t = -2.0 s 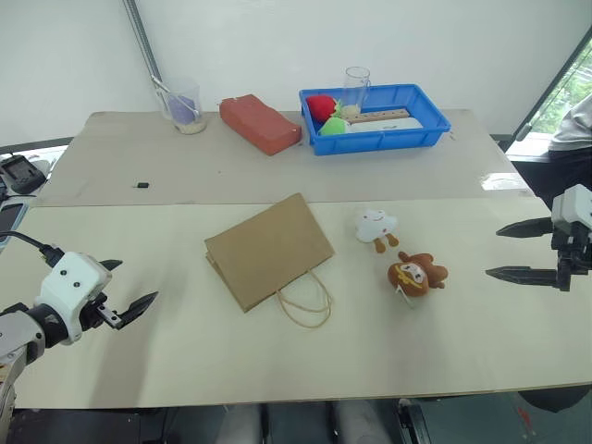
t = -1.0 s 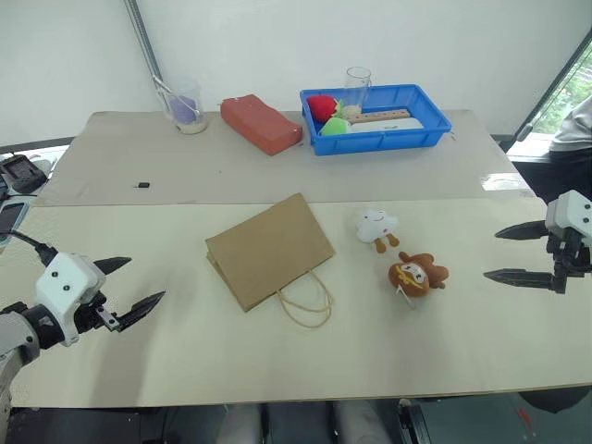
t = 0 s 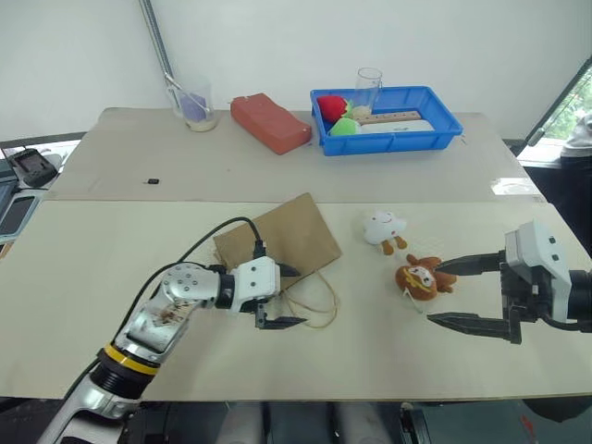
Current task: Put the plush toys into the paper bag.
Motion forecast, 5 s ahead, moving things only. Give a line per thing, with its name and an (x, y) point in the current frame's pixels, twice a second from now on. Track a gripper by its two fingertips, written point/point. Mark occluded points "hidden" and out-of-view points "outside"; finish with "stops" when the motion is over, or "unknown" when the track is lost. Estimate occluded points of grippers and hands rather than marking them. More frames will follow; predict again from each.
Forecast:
brown paper bag: (278, 253) (278, 253) (280, 244) (284, 236) (278, 236) (269, 226) (269, 222) (280, 227) stops
white cloud plush toy: (385, 230) (385, 230) (385, 230) (387, 230) (376, 228) (371, 227) (370, 227) (377, 228) (377, 228) (372, 230) (365, 232)
brown monkey plush toy: (424, 278) (424, 278) (424, 278) (426, 278) (417, 274) (412, 273) (410, 272) (418, 275) stops
left gripper: (302, 275)/(308, 320) (321, 290)/(322, 294) (316, 250)/(317, 254) (317, 219)/(318, 222) (316, 202)/(317, 206) (309, 141)/(310, 144) (327, 130)/(327, 134) (327, 193)/(327, 197) (329, 205)/(330, 209) (326, 202)/(327, 205) (322, 196)/(324, 200)
right gripper: (433, 268)/(426, 316) (422, 272)/(414, 319) (355, 263)/(353, 282) (306, 248)/(306, 251) (283, 249)/(283, 253) (283, 253)/(282, 257) (284, 253)/(282, 258) (313, 235)/(298, 250) (372, 219)/(353, 255) (372, 221)/(359, 245) (367, 227)/(362, 238)

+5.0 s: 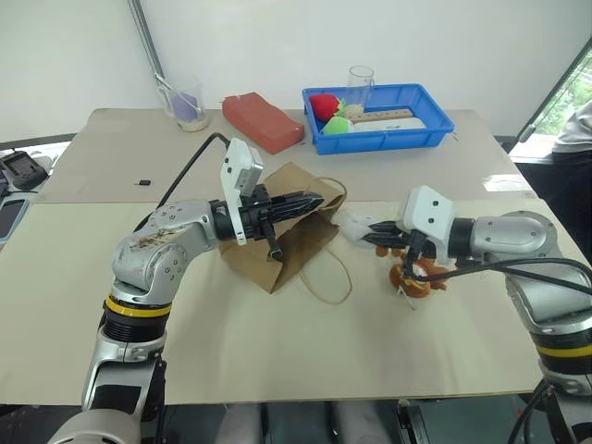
white cloud plush toy: (365, 232) (305, 237) (292, 245) stops
brown monkey plush toy: (418, 275) (418, 275) (421, 277) (423, 277) (423, 278) (407, 274) (351, 245) (312, 224) (311, 222) stops
right gripper: (367, 227)/(362, 238) (302, 228)/(299, 238) (306, 213)/(281, 243) (386, 242)/(376, 287) (425, 275)/(418, 301) (409, 278)/(406, 285) (348, 246)/(344, 253) (307, 217)/(299, 227) (321, 199)/(292, 224) (326, 238)/(308, 268) (331, 277)/(325, 313)

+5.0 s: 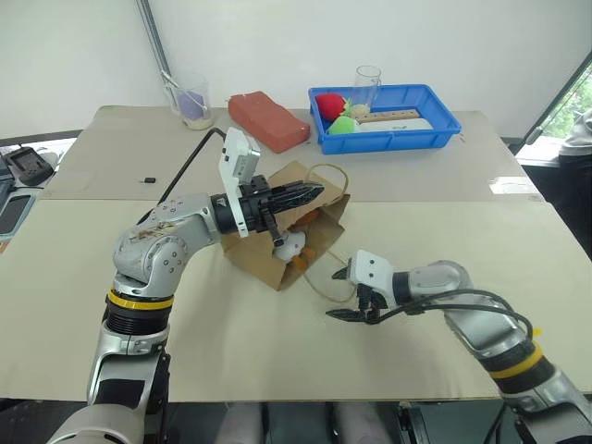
brown paper bag: (284, 227) (282, 224) (286, 203) (302, 204) (297, 220) (295, 220) (296, 220) (296, 220) (302, 220) (309, 219) (314, 218)
white cloud plush toy: (292, 248) (290, 246) (294, 213) (302, 212) (287, 228) hidden hidden hidden hidden hidden hidden
brown monkey plush toy: (306, 222) (304, 220) (299, 191) (318, 194) hidden hidden hidden hidden hidden hidden hidden
left gripper: (323, 185)/(325, 189) (317, 187)/(318, 191) (282, 130)/(284, 133) (297, 119)/(299, 123) (290, 133)/(296, 142) (250, 117)/(277, 152) (216, 188)/(239, 213) (245, 223)/(269, 249) (260, 221)/(286, 244) (275, 218)/(303, 239) (288, 218)/(296, 224)
right gripper: (331, 277)/(325, 313) (328, 288)/(327, 291) (363, 211)/(362, 215) (362, 185)/(360, 190) (343, 179)/(341, 191) (356, 135)/(346, 193) (403, 159)/(388, 207) (378, 207)/(372, 259) (376, 217)/(370, 268) (373, 227)/(369, 278) (379, 225)/(371, 273)

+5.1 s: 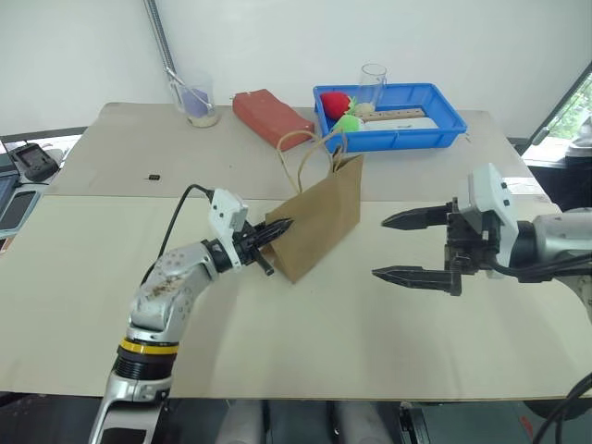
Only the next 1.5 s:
brown paper bag: (314, 217) (350, 248) stops
left gripper: (290, 218)/(293, 221) (307, 228)/(311, 235) (292, 225)/(302, 253) (245, 211)/(255, 252)
right gripper: (380, 224)/(372, 272) (464, 246)/(447, 295) (467, 248)/(450, 298) (490, 216)/(479, 268)

